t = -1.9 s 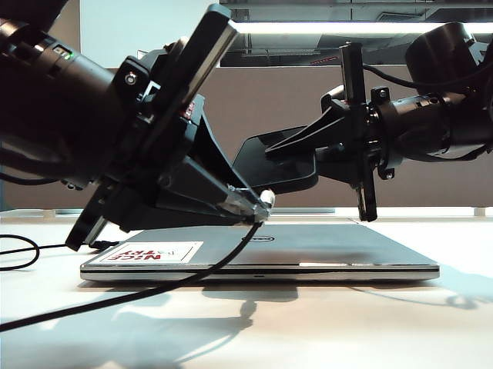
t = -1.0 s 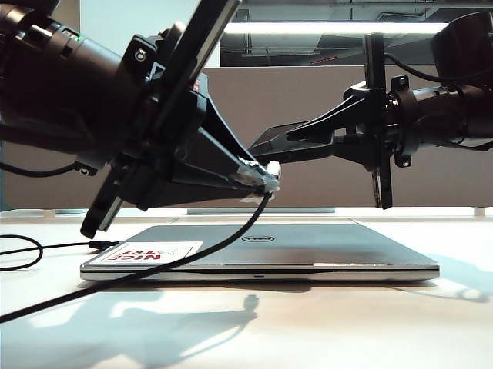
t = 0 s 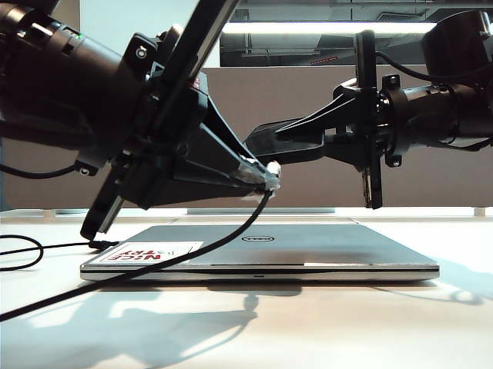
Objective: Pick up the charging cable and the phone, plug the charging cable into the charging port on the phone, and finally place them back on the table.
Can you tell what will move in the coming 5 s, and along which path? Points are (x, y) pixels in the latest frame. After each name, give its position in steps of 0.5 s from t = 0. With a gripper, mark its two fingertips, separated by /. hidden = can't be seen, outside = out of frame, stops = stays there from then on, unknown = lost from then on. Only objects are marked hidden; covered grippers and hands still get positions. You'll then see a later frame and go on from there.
black smartphone: (282, 142) (282, 141) (282, 141) (282, 141) (282, 141) (283, 137) (274, 134) (278, 131) (279, 132) (282, 133) (286, 135)
black charging cable: (146, 271) (146, 271) (146, 271) (147, 267) (148, 271) (149, 272) (169, 309) (160, 294) (160, 293) (159, 289) (152, 274)
robot's left gripper: (271, 189)/(274, 184) (271, 189)/(274, 184) (271, 189)/(274, 184) (272, 184)/(276, 179) (273, 184)/(276, 179) (273, 184)/(277, 180) (274, 187)/(278, 182) (274, 183)/(278, 179) (275, 183)/(278, 179) (275, 184)/(279, 179) (275, 179)/(279, 174)
robot's right gripper: (277, 136)/(278, 142) (277, 136)/(278, 141) (277, 136)/(278, 141) (277, 135)/(278, 141) (277, 134)/(278, 140) (277, 130)/(277, 136) (262, 129)/(263, 135) (270, 125)/(270, 131) (270, 124)/(270, 130) (271, 126)/(272, 132) (278, 130)/(278, 136)

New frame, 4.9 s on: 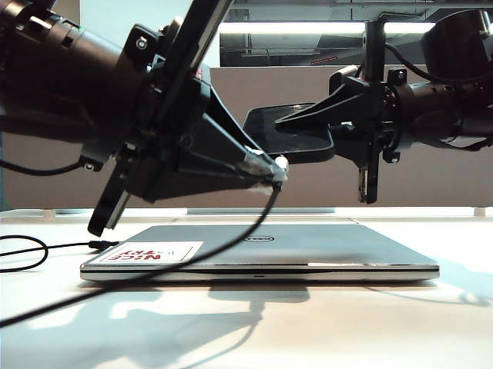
black smartphone: (286, 135) (287, 139) (285, 145) (331, 139) (393, 162) (451, 167) (454, 203) (450, 233) (456, 245) (454, 258) (454, 258)
black charging cable: (153, 274) (151, 271) (153, 286) (170, 263) (197, 279) (239, 306) (243, 317) (246, 327) (247, 324) stops
robot's left gripper: (276, 180)/(279, 176) (275, 179)/(278, 175) (267, 183)/(287, 155) (254, 66)/(256, 64) (201, 16)/(203, 12) (196, 27)/(199, 24) (196, 27)/(199, 24) (196, 27)/(199, 24) (196, 27)/(199, 24) (159, 43)/(162, 41) (107, 116)/(109, 114)
robot's right gripper: (276, 127)/(276, 133) (278, 134)/(279, 139) (279, 138)/(279, 144) (329, 133)/(330, 138) (393, 159)/(395, 163) (443, 167)/(447, 170) (450, 200)/(454, 204) (448, 232)/(452, 236) (450, 235)/(474, 250) (480, 142)/(481, 142) outside

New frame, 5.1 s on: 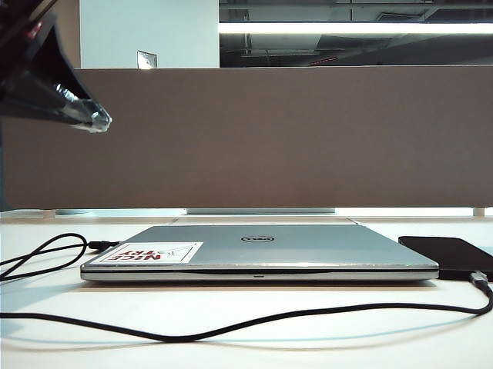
robot's left gripper: (103, 124)/(106, 122) (97, 163)/(100, 162) (115, 33)/(117, 31) (113, 13)/(115, 11) (113, 13)/(115, 11) (113, 13)/(115, 11) (113, 13)/(115, 11) (113, 13)/(115, 11) (113, 12)/(114, 10) outside outside

